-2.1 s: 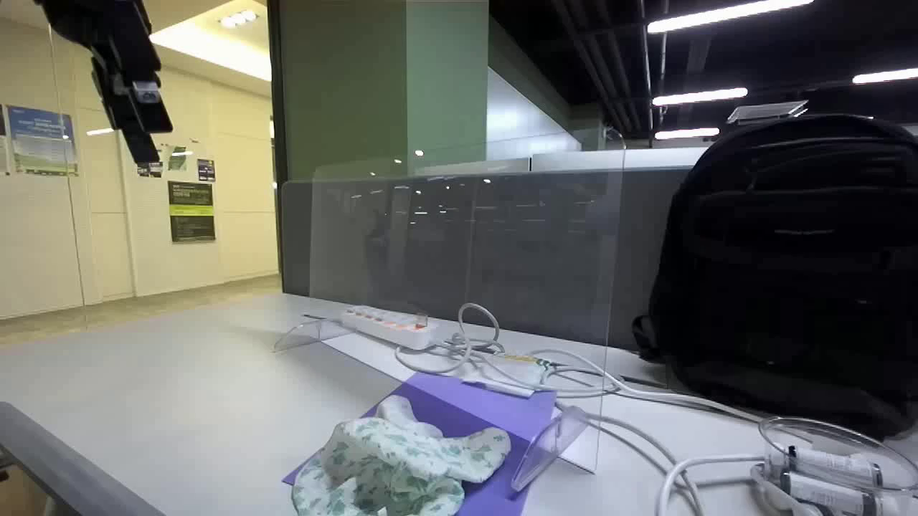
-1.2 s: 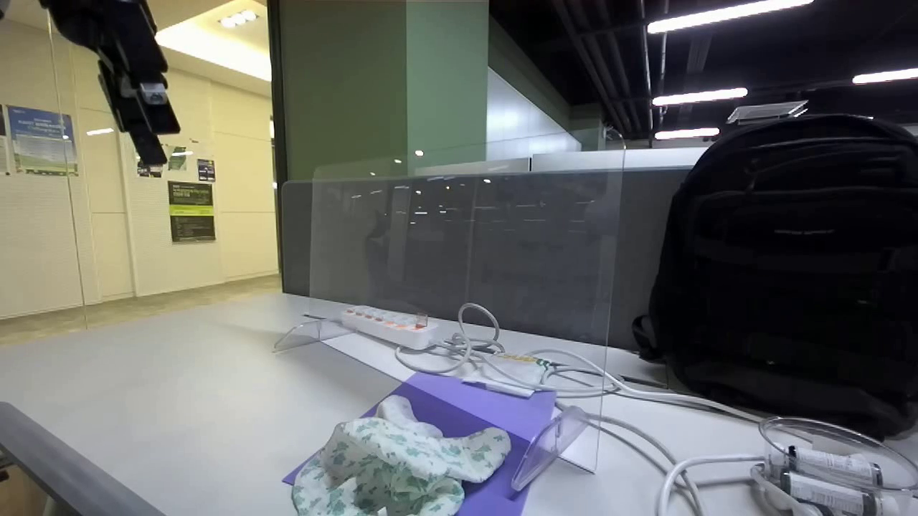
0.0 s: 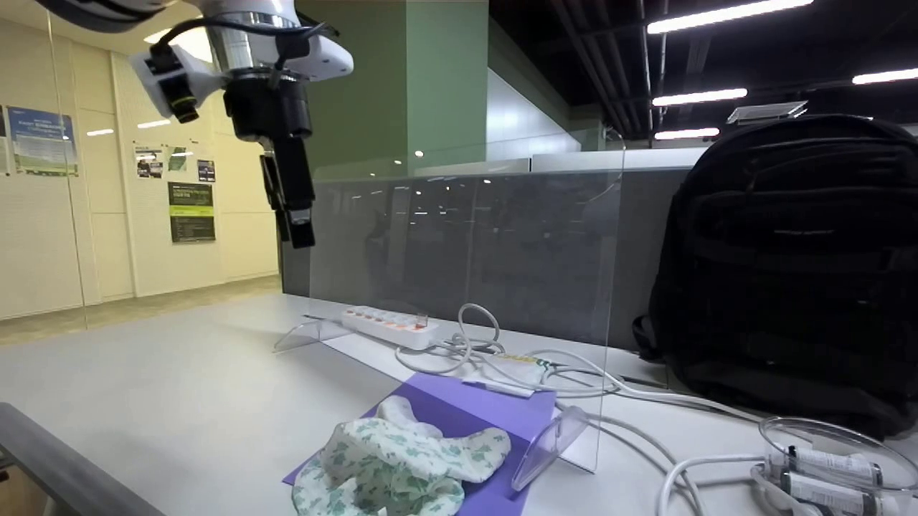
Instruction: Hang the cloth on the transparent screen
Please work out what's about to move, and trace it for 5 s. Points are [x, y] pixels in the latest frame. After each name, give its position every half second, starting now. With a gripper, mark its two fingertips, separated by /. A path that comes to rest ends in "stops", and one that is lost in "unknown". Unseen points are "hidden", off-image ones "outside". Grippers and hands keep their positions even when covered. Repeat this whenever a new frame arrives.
gripper: [307, 245]/[292, 239] [369, 310]/[358, 294] [368, 390]/[359, 365] [378, 421]/[366, 394] [390, 443]/[377, 415] [367, 448]/[361, 434] [340, 439]/[339, 438] [353, 441]/[351, 421] [377, 444]/[376, 406] [417, 444]/[406, 408] [414, 478]/[400, 441]

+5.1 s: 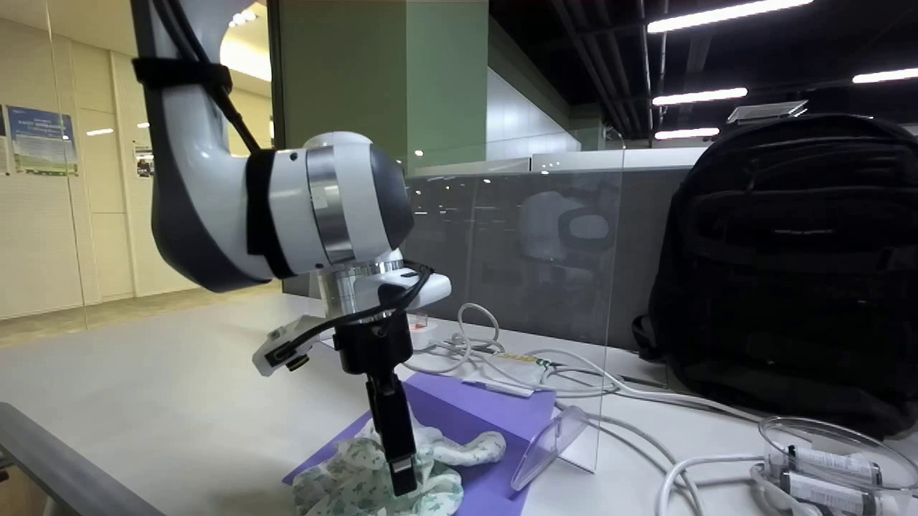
green patterned white cloth: [392, 472] [387, 465] [378, 455] [349, 405] [339, 320] [332, 281] [333, 224] [355, 151] [393, 119] [415, 141] [422, 155]
gripper: [407, 487]/[394, 450] [397, 476]/[391, 459] [375, 436]/[375, 435] [333, 359]/[332, 358] [330, 281]/[329, 281] [322, 261]/[321, 261] [321, 183]/[320, 183] [339, 106]/[338, 107] [384, 83]/[383, 83] [412, 109]/[411, 109] [425, 127]/[424, 127]

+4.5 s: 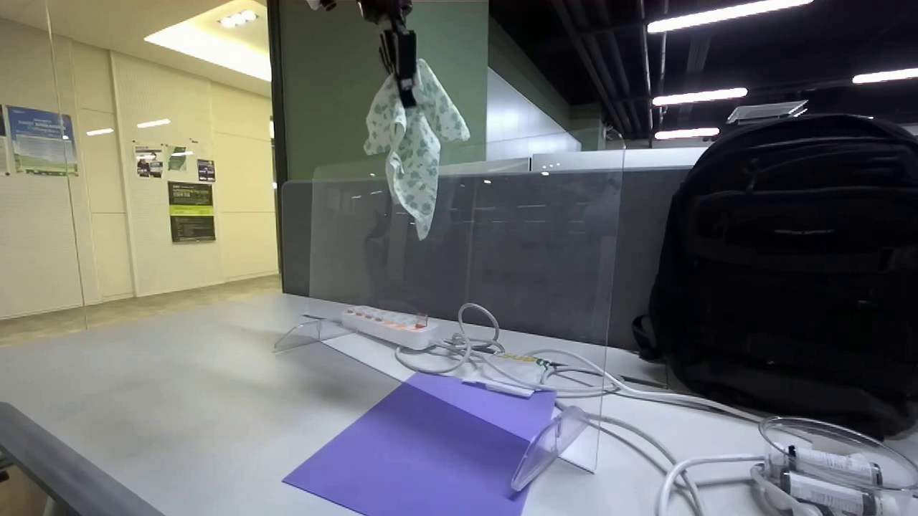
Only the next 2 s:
green patterned white cloth: [415, 140] [422, 155] [427, 166] stops
gripper: [410, 107]/[409, 108] [424, 125]/[423, 125] [433, 133]/[430, 133] [438, 118]/[429, 118] [438, 92]/[423, 96]

